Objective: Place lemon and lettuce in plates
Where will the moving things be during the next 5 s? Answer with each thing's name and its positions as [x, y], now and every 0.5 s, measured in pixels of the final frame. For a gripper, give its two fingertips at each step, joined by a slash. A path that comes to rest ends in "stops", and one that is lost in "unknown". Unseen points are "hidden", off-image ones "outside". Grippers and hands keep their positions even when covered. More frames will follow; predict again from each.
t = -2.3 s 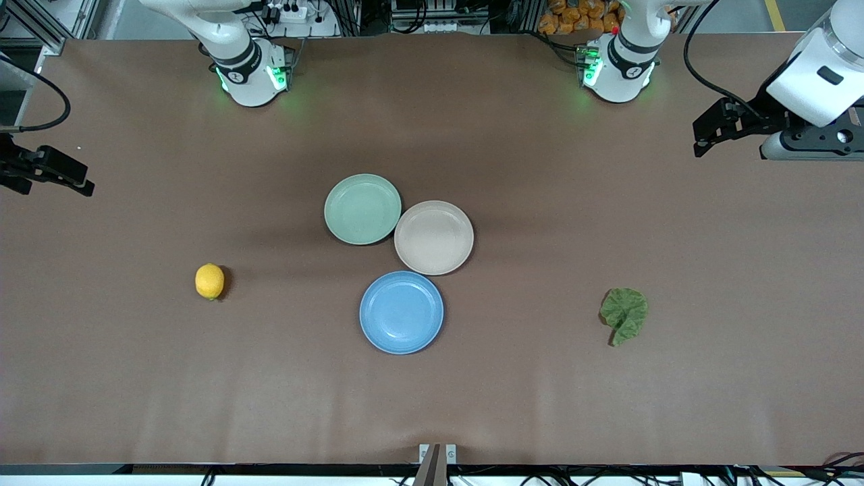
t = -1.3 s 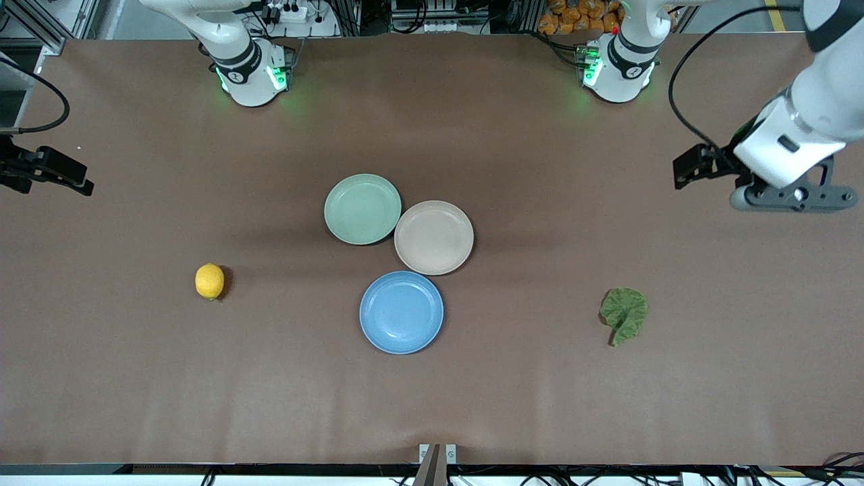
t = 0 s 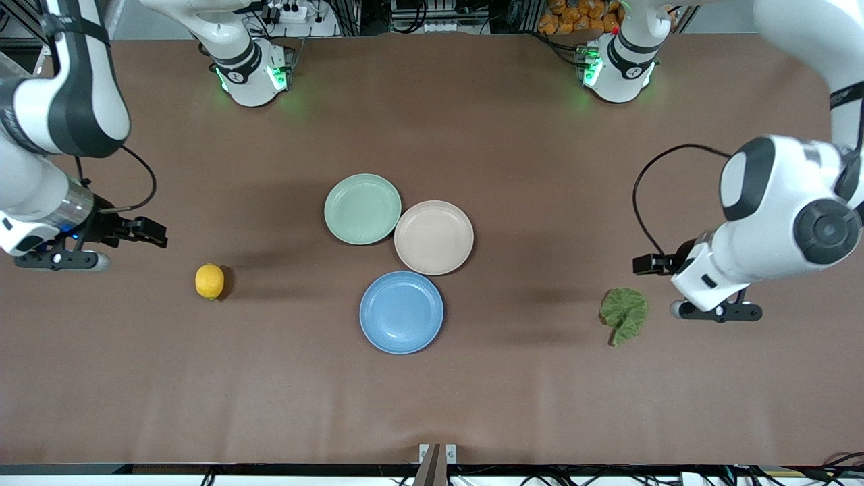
yellow lemon: [209, 281] [209, 281] [209, 281] [209, 283] [210, 285] [212, 289] [238, 304] [291, 311] [339, 322] [372, 318] [388, 312]
green lettuce leaf: [624, 315] [624, 315] [624, 315] [624, 315] [624, 315] [624, 314] [624, 313] [625, 315] [625, 319] [610, 310] [581, 284]
robot's left gripper: [639, 271]/[684, 272] [630, 296]/[672, 297] [615, 305]/[654, 307] [613, 310]/[651, 316] [598, 314]/[634, 321] [599, 311]/[635, 320] [602, 310]/[635, 318] [612, 314]/[618, 316] [618, 319]/[620, 319] [602, 303]/[604, 303] [568, 275]/[570, 275]
robot's right gripper: [119, 243]/[163, 243] [149, 254]/[190, 253] [178, 269]/[215, 267] [189, 278]/[225, 276] [199, 280]/[225, 279] [199, 283]/[224, 282] [224, 298]/[250, 295] [282, 301]/[309, 298] [329, 320]/[355, 318] [364, 314]/[389, 311] [379, 307]/[402, 304]

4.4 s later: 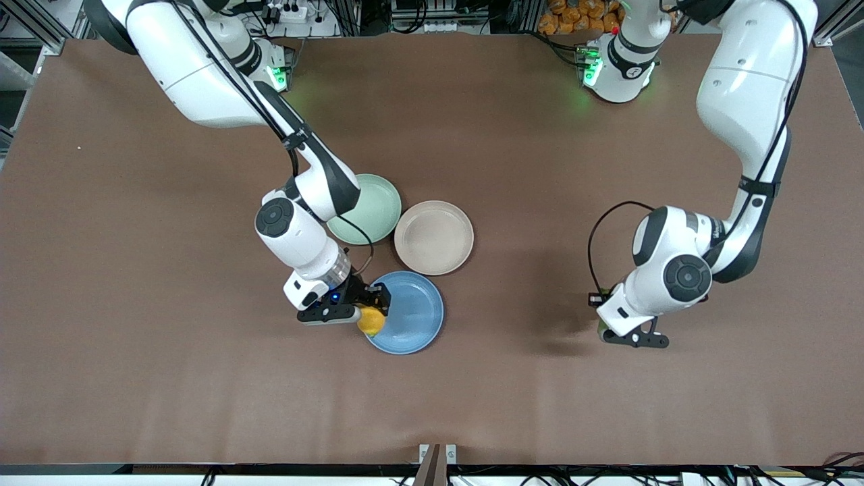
yellow lemon: [370, 319] [385, 313] [392, 313] [400, 315] [421, 299] stops
green lettuce leaf: [614, 315] [587, 288] [544, 272] [496, 255] hidden [424, 242] stops
robot's left gripper: [603, 309]/[605, 309] [576, 278]/[578, 278] [532, 262]/[534, 262] [478, 243]/[480, 243] [446, 230]/[448, 229] [424, 226]/[437, 223] [433, 250]/[469, 242] [484, 284]/[521, 271] [538, 309]/[573, 291] [587, 299]/[625, 282] [612, 249]/[652, 237]
robot's right gripper: [361, 316]/[385, 313] [376, 307]/[400, 305] [379, 306]/[407, 302] [370, 309]/[404, 306] [330, 295]/[366, 296] [254, 296]/[293, 293] [166, 294]/[206, 286] [105, 277]/[146, 267] [82, 251]/[127, 246] [60, 229]/[109, 223] [44, 213]/[95, 212]

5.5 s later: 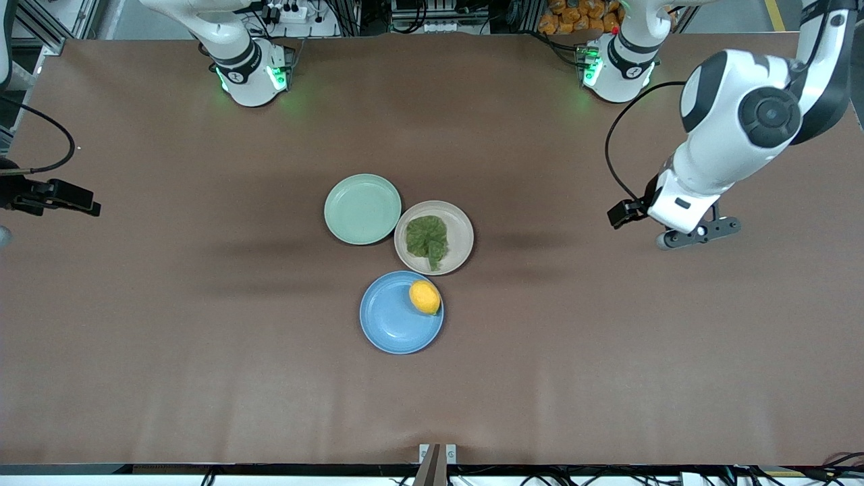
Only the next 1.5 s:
robot's left gripper: [616, 226]/[657, 216] [640, 210]/[688, 203] [660, 187]/[714, 183] [684, 175]/[740, 171]
robot's right gripper: [46, 210]/[97, 211] [40, 204]/[94, 204] [38, 202]/[92, 202] [30, 203]/[84, 205]

